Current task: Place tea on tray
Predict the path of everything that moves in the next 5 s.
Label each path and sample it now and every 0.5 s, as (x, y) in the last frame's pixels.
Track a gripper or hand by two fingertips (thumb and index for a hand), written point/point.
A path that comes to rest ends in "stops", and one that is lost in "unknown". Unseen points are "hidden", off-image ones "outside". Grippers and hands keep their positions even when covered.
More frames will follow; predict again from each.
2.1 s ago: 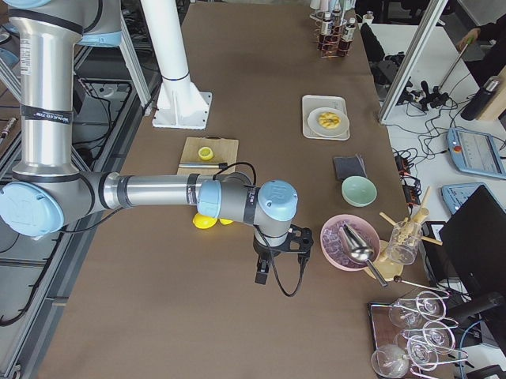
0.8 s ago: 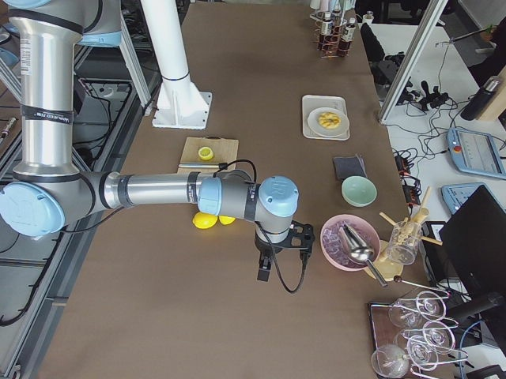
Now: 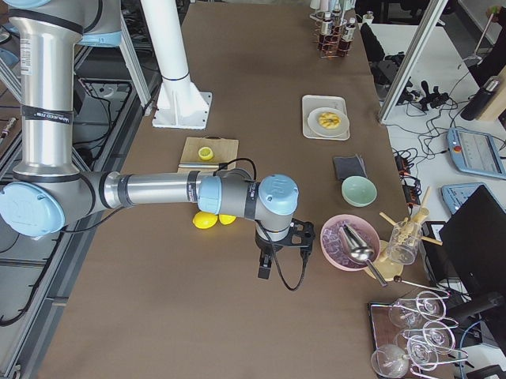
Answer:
human hand: (493, 11)/(489, 13) (489, 14)/(483, 17) (487, 16)/(481, 19) (485, 18)/(478, 21) (485, 20)/(478, 23) (486, 23)/(479, 26) (487, 25)/(480, 29) (489, 27)/(481, 32) (490, 29)/(482, 34) stops
robot's left gripper: outside outside outside outside outside outside outside (298, 5)/(295, 10) (313, 9)/(310, 17) (323, 8)/(322, 17) (327, 11)/(327, 19)
robot's right gripper: (269, 245)/(264, 273) (268, 243)/(264, 272) (273, 236)/(269, 264) (274, 235)/(270, 263) (274, 236)/(271, 264) (275, 235)/(271, 263) (276, 236)/(274, 264) (276, 239)/(273, 267) stops

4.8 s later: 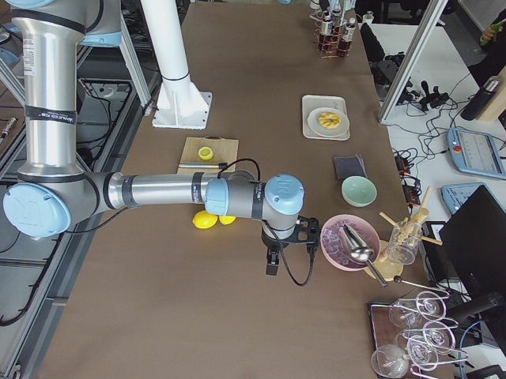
dark tea bottle with white cap: (325, 32) (325, 32) (325, 32) (326, 27) (328, 20) (330, 14) (326, 20) (316, 38) (307, 57) (295, 73) (278, 87)
robot's left gripper: (326, 10)/(326, 18) (328, 13)/(328, 20) (328, 14)/(327, 20) (327, 16)/(327, 20) (331, 12)/(331, 15) outside outside (338, 3)/(339, 6) (321, 33)/(322, 36) (293, 57)/(294, 61) (271, 73)/(272, 77)

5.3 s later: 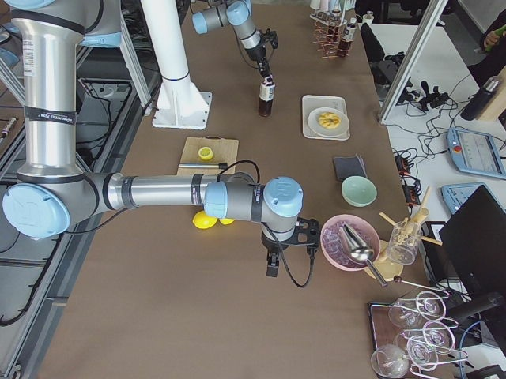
robot's left gripper: (269, 78)/(269, 82) (267, 82)/(267, 86) (266, 80)/(266, 87) (267, 71)/(267, 82) (290, 44)/(289, 56) (308, 9)/(303, 20) outside/(296, 7) outside stops
robot's right gripper: (274, 242)/(272, 270) (275, 241)/(272, 269) (274, 241)/(272, 270) (272, 243)/(269, 271) (277, 237)/(273, 265) (293, 203)/(292, 229) (297, 143)/(296, 165) (292, 99)/(291, 117) (274, 74)/(272, 88) (263, 72)/(262, 84) (265, 71)/(265, 82)

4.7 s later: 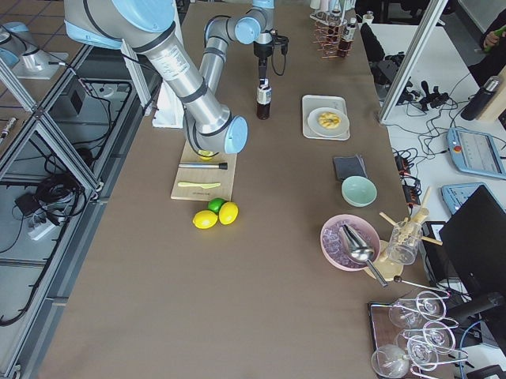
dark tea bottle with white cap: (264, 99) (264, 99) (264, 99) (264, 99) (264, 99) (265, 98) (275, 93) (292, 86) (308, 80) (318, 80) (326, 80)
robot's right gripper: (263, 72)/(262, 84) (266, 73)/(265, 83) (267, 77)/(267, 86) (266, 79)/(266, 87) (265, 80)/(264, 87) (265, 82)/(264, 87) (272, 73)/(271, 77) (292, 60)/(291, 64) (310, 60)/(310, 64) (317, 60)/(317, 64) (329, 61)/(329, 65)

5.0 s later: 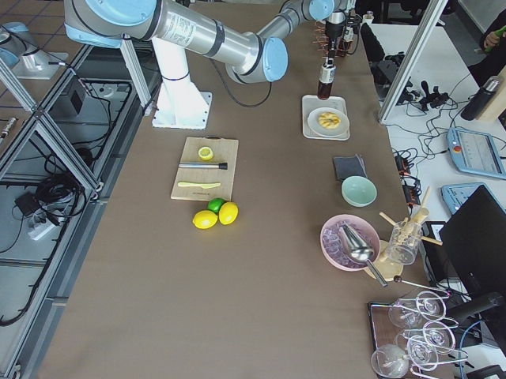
human hand: (496, 34)/(487, 39) (496, 34)/(487, 39) (496, 34)/(487, 39) (496, 34)/(487, 39) (494, 34)/(485, 39) (487, 31)/(478, 37) (479, 29)/(471, 35) (483, 21)/(476, 26) (491, 11)/(485, 16) (497, 8)/(490, 12) (498, 10)/(491, 15)
robot's right gripper: (328, 60)/(328, 64) (329, 69)/(329, 73) (327, 71)/(327, 74) (327, 70)/(327, 76) (327, 57)/(328, 68) (320, 48)/(320, 59) (316, 93)/(320, 106) (308, 162)/(315, 183) (295, 211)/(299, 237) (295, 242)/(298, 270) (296, 249)/(297, 277)

